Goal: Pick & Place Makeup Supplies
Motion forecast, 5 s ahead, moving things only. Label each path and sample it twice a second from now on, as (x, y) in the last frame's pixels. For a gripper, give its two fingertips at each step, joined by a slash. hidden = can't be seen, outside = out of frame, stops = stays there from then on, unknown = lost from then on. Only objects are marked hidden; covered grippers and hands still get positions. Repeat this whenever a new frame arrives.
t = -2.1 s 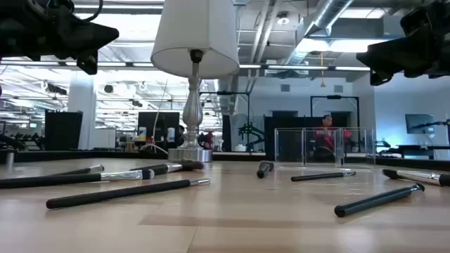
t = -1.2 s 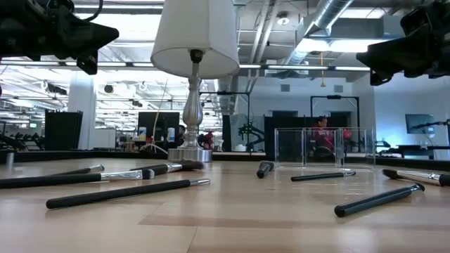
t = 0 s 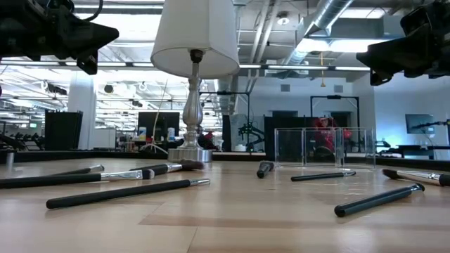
robot's left gripper: (118, 34)/(118, 34) (118, 33)/(118, 33) (118, 28)/(118, 28) (117, 13)/(117, 13) (130, 14)/(128, 8) (144, 15)/(144, 7) (149, 26)/(149, 19) (162, 101)/(163, 95) (166, 99)/(167, 92) (167, 90)/(169, 83) (167, 91)/(169, 84)
robot's right gripper: (366, 52)/(357, 58) (366, 52)/(357, 57) (366, 52)/(357, 57) (366, 52)/(357, 57) (366, 52)/(357, 57) (366, 52)/(357, 57) (366, 52)/(357, 57) (366, 48)/(357, 55) (358, 11)/(351, 22) (327, 31)/(325, 42) (409, 128)/(417, 133)

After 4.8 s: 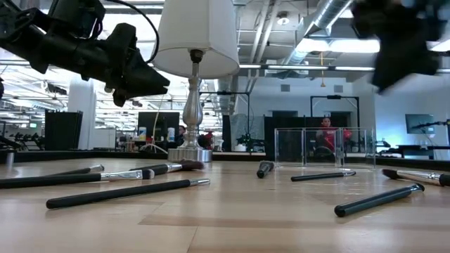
large angled makeup brush: (439, 179) (439, 179) (407, 143) (374, 107) (341, 70) (341, 115) (346, 137) (349, 142) stops
robot's left gripper: (167, 90)/(169, 84) (167, 91)/(169, 85) (167, 91)/(169, 85) (167, 91)/(169, 85) (166, 92)/(169, 85) (166, 92)/(169, 85) (166, 92)/(169, 85) (166, 100)/(167, 91) (124, 121)/(128, 114) (94, 148)/(101, 144) (93, 173)/(102, 169)
robot's right gripper: (378, 88)/(384, 96) (422, 163)/(433, 166) (434, 196)/(447, 193) (400, 167)/(402, 166) (336, 71)/(339, 72) (331, 113)/(334, 113) (325, 117)/(332, 117) (291, 71)/(300, 72) (284, 60)/(292, 59) (265, 51)/(272, 54) (263, 53)/(269, 56)

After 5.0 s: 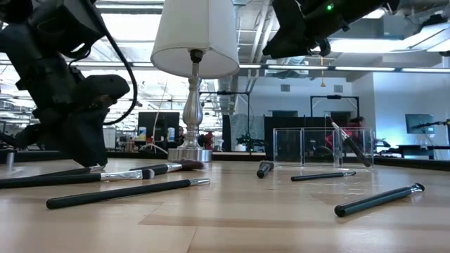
thin black makeup brush: (59, 174) (72, 171) (84, 168) (109, 161) (119, 161) (118, 165) (118, 165) (118, 165) (123, 166) (121, 112) (142, 82)
robot's left gripper: (93, 173)/(102, 169) (112, 179)/(113, 179) (135, 162)/(136, 162) (160, 146)/(160, 146) (162, 144)/(162, 144) (167, 134)/(167, 134) (130, 149)/(132, 149) (118, 168)/(119, 169) (121, 177)/(122, 177) (145, 116)/(146, 115) (148, 80)/(148, 80)
robot's right gripper: (263, 53)/(269, 56) (263, 53)/(269, 56) (255, 50)/(260, 55) (200, 98)/(205, 108) (139, 143)/(149, 157) (146, 148)/(157, 160) (167, 98)/(174, 107) (170, 87)/(177, 96) (166, 80)/(174, 89) (172, 84)/(180, 91) (206, 52)/(207, 58)

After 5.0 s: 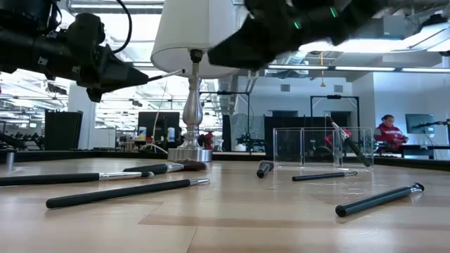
thin black makeup brush: (142, 82) (145, 72) (144, 70) (143, 67) (143, 67) (143, 66) (146, 75) (188, 95) (239, 116) (281, 133) (281, 135)
robot's left gripper: (148, 80)/(148, 80) (151, 71)/(151, 71) (151, 72)/(151, 71) (151, 66)/(151, 66) (151, 66)/(151, 65) (151, 64)/(151, 62) (151, 66)/(151, 61) (152, 65)/(151, 58) (152, 65)/(151, 58) (151, 72)/(150, 65) (142, 80)/(139, 69)
robot's right gripper: (206, 52)/(207, 58) (164, 53)/(166, 66) (157, 51)/(159, 62) (155, 58)/(157, 70) (160, 47)/(160, 57) (159, 53)/(159, 54) (157, 64)/(158, 65) (213, 52)/(213, 52) (272, 95)/(272, 95) (272, 119)/(275, 119) (267, 86)/(274, 87)

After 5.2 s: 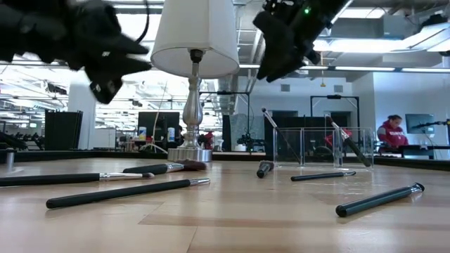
makeup brush with long silver ferrule: (72, 179) (72, 179) (74, 178) (82, 177) (81, 164) (106, 99) (126, 42) (138, 10) (139, 11) (139, 11) (154, 20)
robot's left gripper: (152, 65)/(149, 53) (139, 98)/(135, 88) (104, 168)/(99, 168) (119, 194)/(118, 197) (117, 196)/(117, 196) (149, 84)/(149, 83) (152, 27)/(152, 26) outside outside outside outside
robot's right gripper: (257, 78)/(266, 80) (242, 64)/(250, 72) (228, 29)/(235, 43) (227, 34)/(234, 46) (224, 29)/(230, 42) (169, 20)/(173, 32) outside outside/(196, 4) outside outside outside

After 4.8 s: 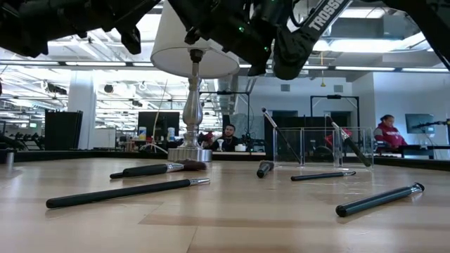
makeup brush with long silver ferrule: (140, 10) (176, 36) (299, 71) (304, 98) (309, 126) (311, 142) stops
robot's left gripper: outside outside outside (170, 17)/(167, 7) (167, 115)/(169, 109) (175, 93)/(178, 90) (156, 133)/(160, 131) (149, 162)/(154, 162) (156, 147)/(160, 146) (157, 147)/(162, 146) (156, 167)/(160, 167)
robot's right gripper: outside (183, 31)/(183, 31) (288, 57)/(288, 57) (300, 102)/(302, 102) (284, 82)/(291, 83) (264, 11)/(269, 18) outside outside/(256, 7) stops

